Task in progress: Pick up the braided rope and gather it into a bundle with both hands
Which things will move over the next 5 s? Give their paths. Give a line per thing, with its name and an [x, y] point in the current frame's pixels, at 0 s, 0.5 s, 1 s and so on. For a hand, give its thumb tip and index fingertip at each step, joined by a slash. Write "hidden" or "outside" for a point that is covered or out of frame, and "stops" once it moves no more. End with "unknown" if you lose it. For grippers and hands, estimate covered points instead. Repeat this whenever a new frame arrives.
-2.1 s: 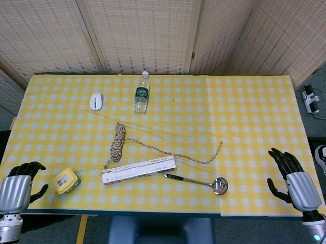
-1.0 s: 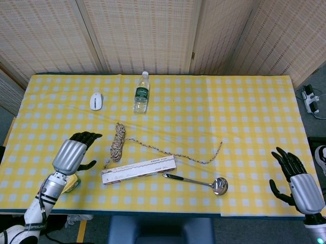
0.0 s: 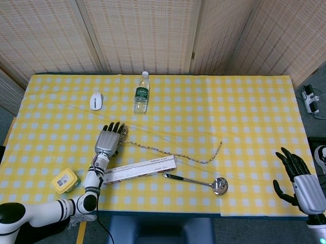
left robot hand: [118, 151]/[124, 125] [111, 150]/[114, 129] [112, 148]/[113, 137] [118, 144]/[118, 134] [124, 147]/[125, 138] [123, 149]/[124, 140] [123, 150]/[124, 141] stops
right robot hand: [275, 180]/[276, 152] [272, 180]/[274, 152] [271, 180]/[273, 152] [268, 179]/[267, 151] [242, 164]/[234, 149] [222, 159]/[216, 150] [219, 161]/[213, 150] [217, 161]/[213, 152] [215, 159]/[213, 154] [215, 157]/[213, 154] [214, 155]/[212, 152]

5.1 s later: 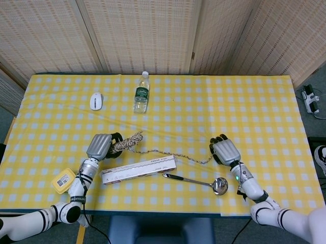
braided rope: [137, 146] [143, 147] [157, 152] [162, 152] [156, 143] [142, 127] [139, 128] [148, 141] [150, 150] [142, 148] [136, 140]
left robot hand: [122, 150]/[122, 141] [131, 152]/[132, 142] [149, 159]/[151, 149] [158, 159]/[159, 148] [155, 149]/[153, 139] [139, 133]/[135, 123] [135, 135]/[132, 122] [142, 151]/[142, 136] [144, 160]/[146, 145] [138, 155]/[139, 143] [133, 147]/[132, 135]
right robot hand: [213, 155]/[212, 152] [208, 147]/[207, 145] [186, 133]/[185, 130] [167, 128]/[165, 125] [165, 135]/[163, 132] [186, 150]/[184, 147] [189, 152]/[187, 149] [177, 136]/[175, 133] [161, 129]/[159, 126] [155, 142]/[152, 138] [159, 155]/[157, 152]

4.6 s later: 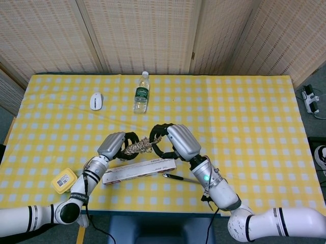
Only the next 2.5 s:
braided rope: [140, 147] [135, 138] [135, 131] [137, 137] [129, 135] [127, 135]
left robot hand: [137, 154]/[138, 142] [132, 145]/[130, 133] [131, 140]/[130, 126] [132, 146]/[132, 132] [125, 144]/[124, 131] [123, 144]/[122, 130]
right robot hand: [154, 145]/[151, 141] [160, 158]/[158, 155] [169, 152]/[167, 149] [167, 150]/[164, 120] [215, 152]/[212, 125] [260, 171]/[263, 142]

